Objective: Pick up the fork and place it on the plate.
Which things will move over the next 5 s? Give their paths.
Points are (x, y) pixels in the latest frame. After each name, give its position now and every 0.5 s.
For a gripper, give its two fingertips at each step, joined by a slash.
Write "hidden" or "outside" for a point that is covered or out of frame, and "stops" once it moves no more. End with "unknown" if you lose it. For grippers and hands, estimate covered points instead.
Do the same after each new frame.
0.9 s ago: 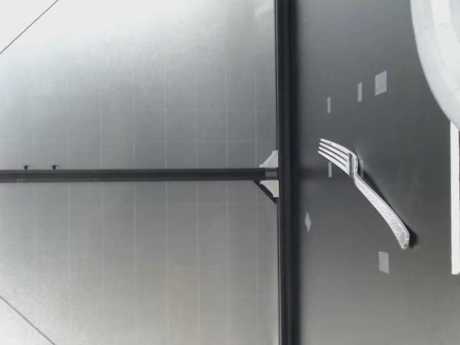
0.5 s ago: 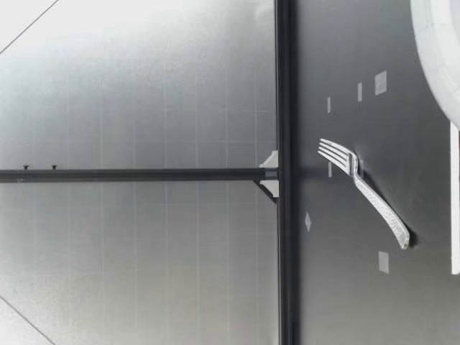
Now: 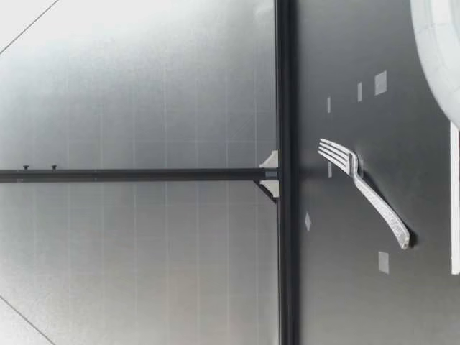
white plastic fork: (364, 188) (364, 188) (364, 188) (364, 188) (364, 188) (364, 188) (355, 185) (313, 174) (271, 163) (116, 76) (15, 42)
left gripper: outside (203, 201)/(212, 226) (256, 187)/(260, 218) (319, 179)/(316, 213) (354, 176)/(347, 209) (366, 169)/(360, 202) (358, 164)/(353, 192) (315, 159)/(312, 182) (273, 155)/(271, 172) outside outside

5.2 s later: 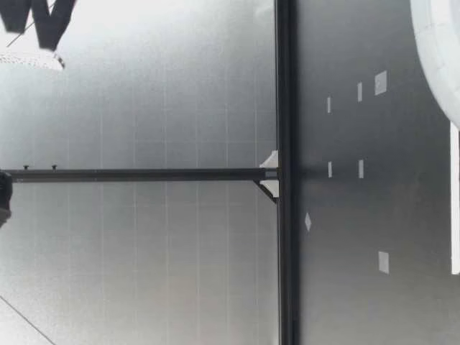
white plastic fork: (10, 57) (7, 53) (7, 50) (6, 48) (9, 50) hidden hidden (247, 4) (369, 4) (427, 4) (435, 4)
left gripper: outside outside outside outside outside (0, 170)/(22, 172) (20, 177)/(52, 180) (42, 196)/(85, 198) (54, 217)/(94, 215) (69, 224)/(106, 221) (69, 224)/(106, 221)
right gripper: (14, 32)/(47, 50) (0, 52)/(40, 58) (4, 54)/(35, 63) (8, 57)/(30, 68) (22, 60)/(38, 70) outside outside outside outside outside outside

